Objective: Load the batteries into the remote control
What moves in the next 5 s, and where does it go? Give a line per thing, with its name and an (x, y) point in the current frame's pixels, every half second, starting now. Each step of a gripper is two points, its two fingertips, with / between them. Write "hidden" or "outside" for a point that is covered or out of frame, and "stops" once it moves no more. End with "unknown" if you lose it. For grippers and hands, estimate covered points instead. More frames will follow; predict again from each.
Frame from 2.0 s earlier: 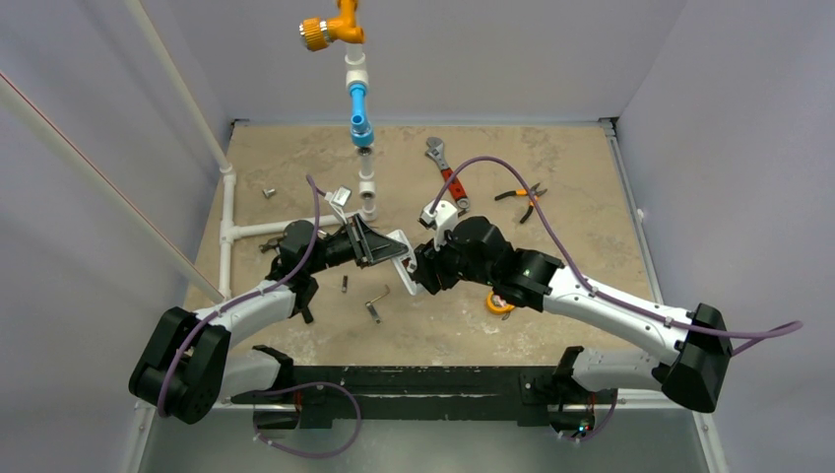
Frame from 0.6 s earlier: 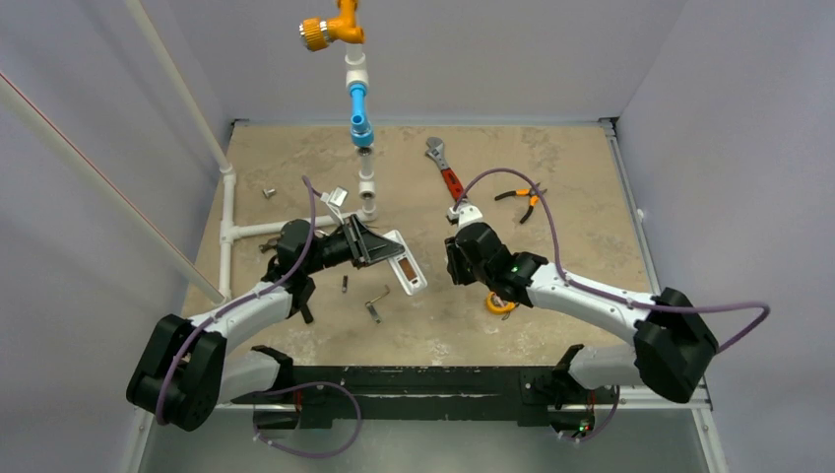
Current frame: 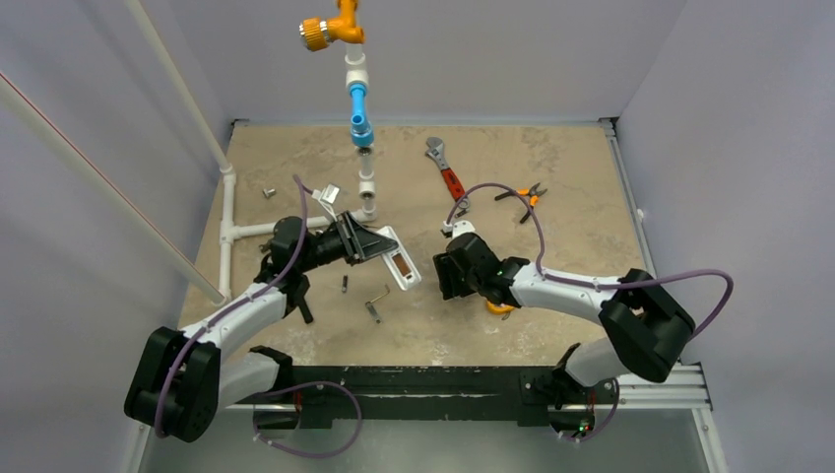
white remote control: (399, 259) (379, 236) (365, 229) (362, 230) (360, 233) stops
robot's left gripper: (394, 244)/(396, 242) (372, 220)/(374, 218) (357, 214)/(359, 212) (354, 217)/(357, 215) stops
robot's right gripper: (442, 286)/(462, 278) (429, 279)/(449, 268) (421, 277)/(440, 265) (441, 230)/(464, 224) (482, 206)/(504, 209) (471, 212)/(493, 217) (455, 200)/(475, 205) (451, 209)/(474, 214) (450, 208)/(471, 211) (454, 211)/(466, 212) (455, 221)/(470, 221)

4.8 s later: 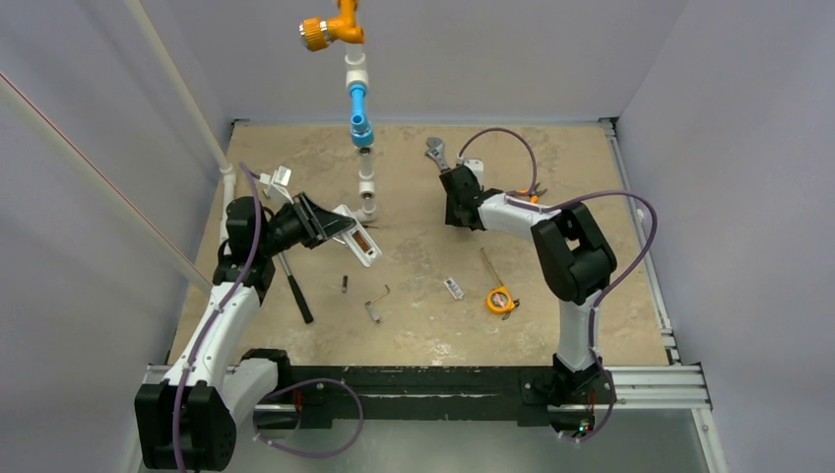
white remote control: (357, 236) (357, 236) (357, 236) (359, 236) (360, 235) (366, 237) (374, 238) (381, 239) (381, 234) (381, 230) (395, 236)
small dark battery: hidden hidden hidden hidden hidden hidden hidden (425, 262) (429, 242) (433, 222) (415, 229)
robot's left gripper: (351, 222)/(354, 220) (351, 222)/(354, 220) (351, 222)/(354, 220) (351, 222)/(354, 220) (351, 222)/(354, 220) (371, 227)/(375, 226) (376, 216)/(379, 217) (380, 224)/(382, 228) (378, 226)/(380, 231) (377, 217)/(379, 220) (392, 224)/(395, 222)
robot's right gripper: (455, 218)/(468, 218) (457, 223)/(468, 222) (456, 222)/(465, 221) (458, 220)/(460, 220) (459, 203)/(461, 203) (444, 230)/(445, 228) (434, 264)/(434, 262) (431, 265)/(431, 262) (431, 253)/(431, 250) (435, 230)/(436, 228) (415, 237)/(416, 235)

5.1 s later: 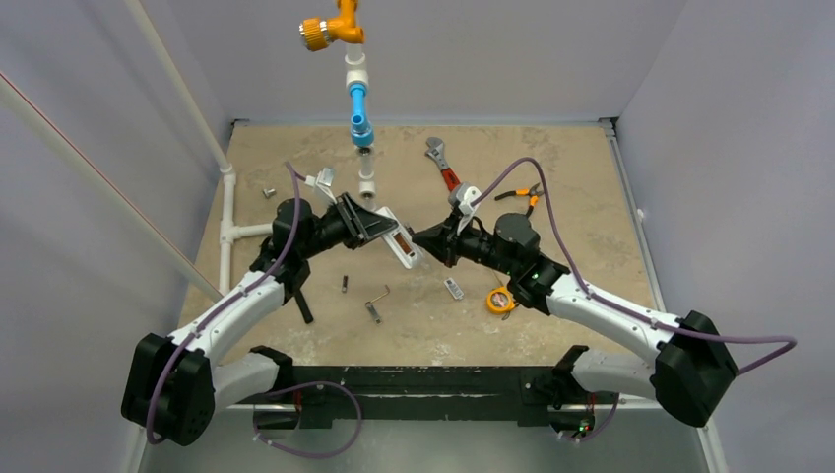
white remote control: (398, 238) (397, 238) (395, 235) (394, 234) (394, 235) (395, 235) (399, 238) (406, 252) (409, 264) (412, 271) (413, 273)
small dark battery: (411, 231) (408, 224) (403, 230) (401, 236) (401, 237) (402, 238) (405, 243) (409, 258) (411, 271) (414, 279) (416, 281)
robot's left gripper: (393, 224)/(396, 222) (391, 226)/(394, 222) (390, 224)/(393, 220) (390, 223)/(393, 220) (390, 223)/(393, 220) (391, 224)/(394, 221) (393, 227)/(397, 223) (403, 239)/(407, 237) (409, 251)/(412, 250) (414, 257)/(417, 256) (416, 259)/(420, 259)
robot's right gripper: (414, 236)/(415, 235) (411, 227)/(412, 226) (407, 235)/(409, 233) (405, 238)/(407, 236) (402, 237)/(406, 234) (401, 238)/(406, 233) (404, 231)/(414, 223) (412, 230)/(424, 218) (419, 262)/(426, 241) (419, 279)/(421, 266) (416, 282)/(418, 267)

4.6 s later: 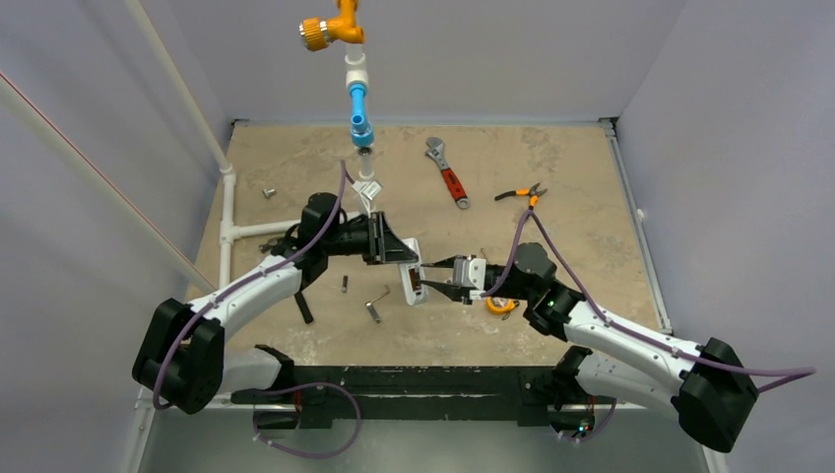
white remote control: (412, 272) (414, 274) (415, 276) (415, 276) (415, 277) (415, 277) (415, 277) (415, 278) (415, 269) (410, 260) (376, 245)
small dark battery: (415, 280) (416, 282) (417, 283) (417, 284) (417, 285) (417, 285) (417, 285) (417, 285) (417, 276) (413, 268) (380, 253)
robot's left gripper: (415, 257)/(418, 257) (417, 260)/(420, 259) (418, 262)/(421, 262) (418, 262)/(421, 262) (418, 262)/(421, 262) (419, 263)/(421, 263) (418, 263)/(421, 263) (418, 262)/(421, 262) (418, 253)/(421, 253) (411, 245)/(415, 245) (366, 225)/(370, 224)
robot's right gripper: (419, 279)/(420, 266) (416, 282)/(417, 268) (414, 282)/(415, 269) (416, 285)/(416, 273) (415, 284)/(416, 273) (415, 282)/(415, 276) (415, 280)/(415, 277) (416, 283)/(416, 280) (416, 286)/(416, 284) (421, 271)/(421, 267) (421, 259)/(430, 244)

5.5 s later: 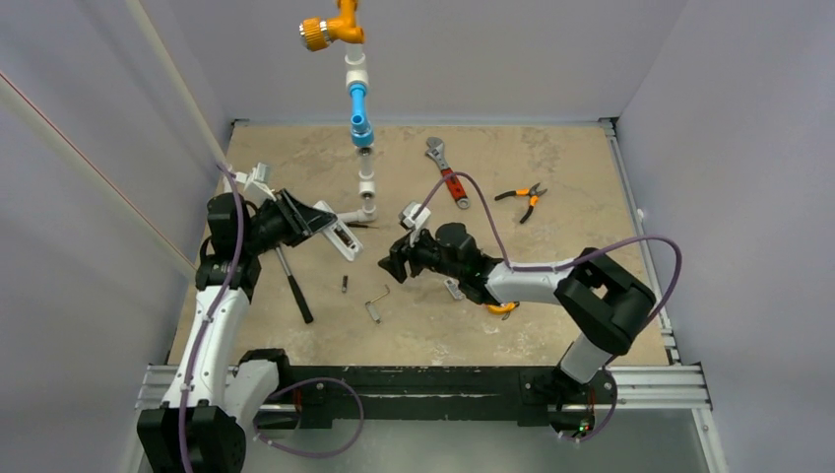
white remote control: (338, 230) (315, 229) (293, 227) (292, 227) (300, 228) (314, 230) (327, 231) (341, 229) (348, 228) (358, 229) (370, 232)
small dark battery: (343, 236) (321, 235) (299, 233) (299, 233) (306, 234) (319, 235) (333, 237) (347, 236) (354, 234) (364, 236) (376, 238)
small dark battery: (344, 284) hidden hidden hidden hidden hidden hidden hidden hidden hidden (428, 269)
robot's left gripper: (330, 218)/(335, 215) (295, 210)/(300, 207) (283, 217)/(289, 212) (283, 217)/(289, 213) (282, 217)/(288, 212) (283, 216)/(289, 212) (302, 216)/(307, 213) (337, 216)/(342, 214) (338, 214)/(343, 212) (341, 213)/(346, 211) (371, 218)/(375, 218)
robot's right gripper: (378, 262)/(393, 244) (350, 279)/(367, 270) (340, 278)/(356, 271) (342, 279)/(353, 274) (345, 287)/(350, 283) (356, 288)/(359, 286) (392, 262)/(394, 260) (427, 297)/(429, 295) (427, 299)/(432, 294) (426, 295)/(428, 294) (434, 269)/(435, 267)

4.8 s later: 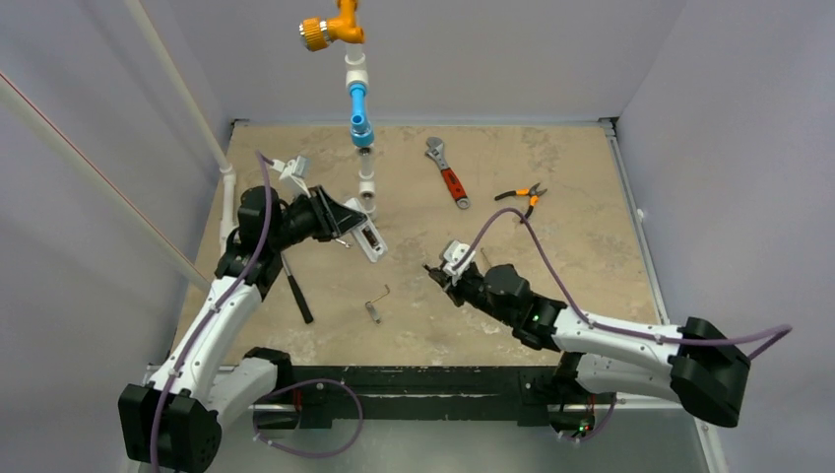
white remote control: (365, 230) (381, 235) (397, 240) (402, 241) (407, 242) stops
small dark battery: (370, 236) (386, 242) (402, 248) (407, 249) (412, 249) stops
small dark battery: (427, 268) (430, 272) (434, 275) (436, 260) (439, 242) (439, 230) (424, 244) (418, 246) stops
robot's left gripper: (360, 216)/(365, 215) (390, 220)/(393, 222) (399, 225)/(400, 230) (400, 226)/(401, 232) (401, 223)/(403, 228) (408, 226)/(410, 226) stops
robot's right gripper: (430, 272)/(431, 270) (439, 271)/(441, 269) (440, 279)/(441, 276) (438, 278)/(439, 275) (439, 259)/(440, 256) (444, 235)/(446, 233) (430, 248)/(432, 247) (422, 249)/(424, 248) stops

